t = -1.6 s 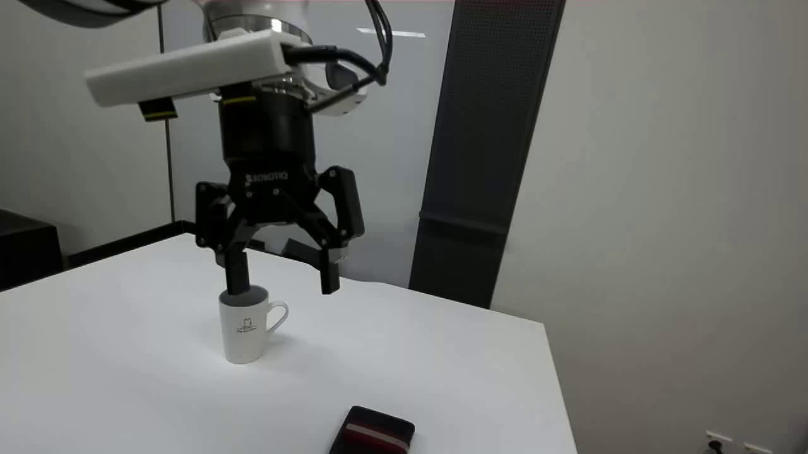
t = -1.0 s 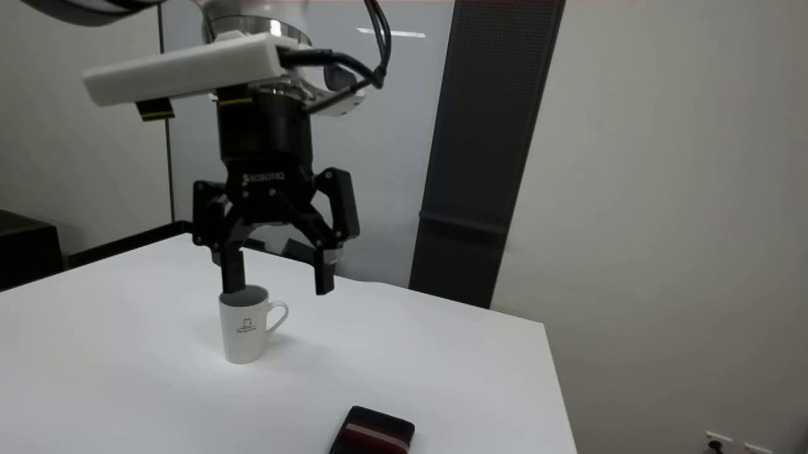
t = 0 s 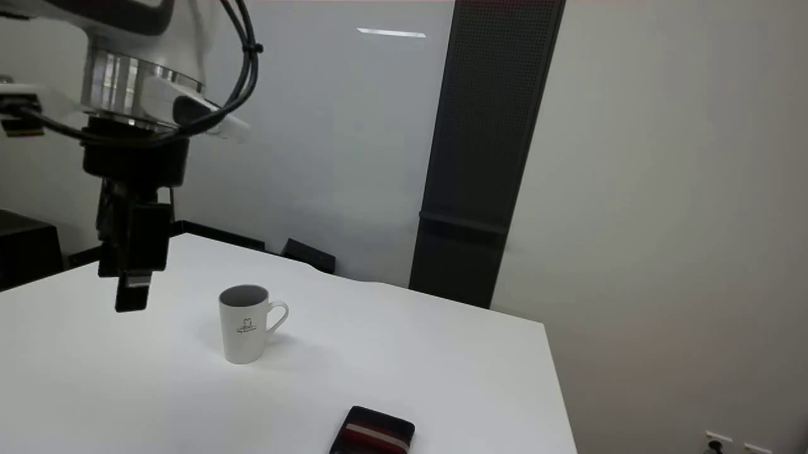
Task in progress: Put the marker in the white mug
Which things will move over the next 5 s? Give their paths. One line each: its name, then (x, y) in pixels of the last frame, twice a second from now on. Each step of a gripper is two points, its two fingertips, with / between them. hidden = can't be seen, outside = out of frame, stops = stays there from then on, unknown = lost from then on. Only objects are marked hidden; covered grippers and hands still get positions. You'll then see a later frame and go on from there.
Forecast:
gripper: (133, 307)/(115, 277) (112, 304)/(105, 272) (103, 343)/(95, 312) (95, 396)/(88, 363) (81, 418)/(73, 381) (101, 418)/(97, 377) outside/(126, 405) outside/(121, 445) outside outside outside

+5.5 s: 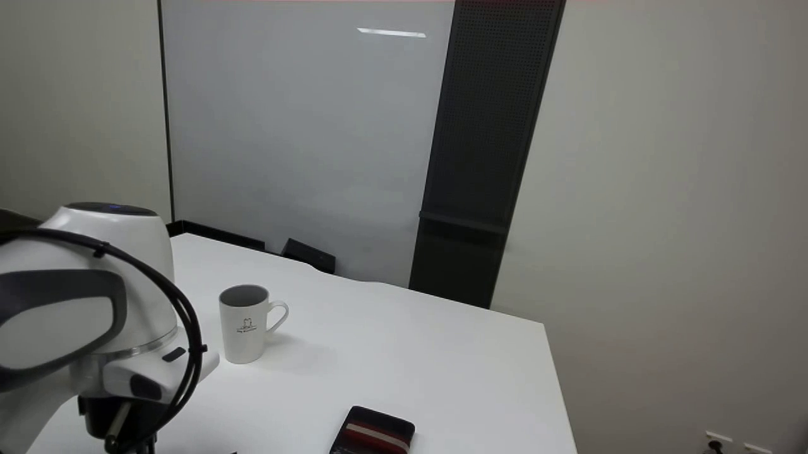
marker with black cap: hidden (188, 412) (168, 332) (188, 289) (208, 247) (224, 236) (236, 242) (226, 261) (218, 276) (229, 293) (237, 315)
gripper: outside (166, 438)/(165, 422) (138, 345)/(145, 331) (147, 287)/(162, 273) (175, 240)/(192, 230) (196, 223)/(210, 215) (209, 230)/(222, 222) (198, 255)/(212, 247) (196, 271)/(209, 263) (194, 281)/(214, 267) (193, 273)/(220, 244)

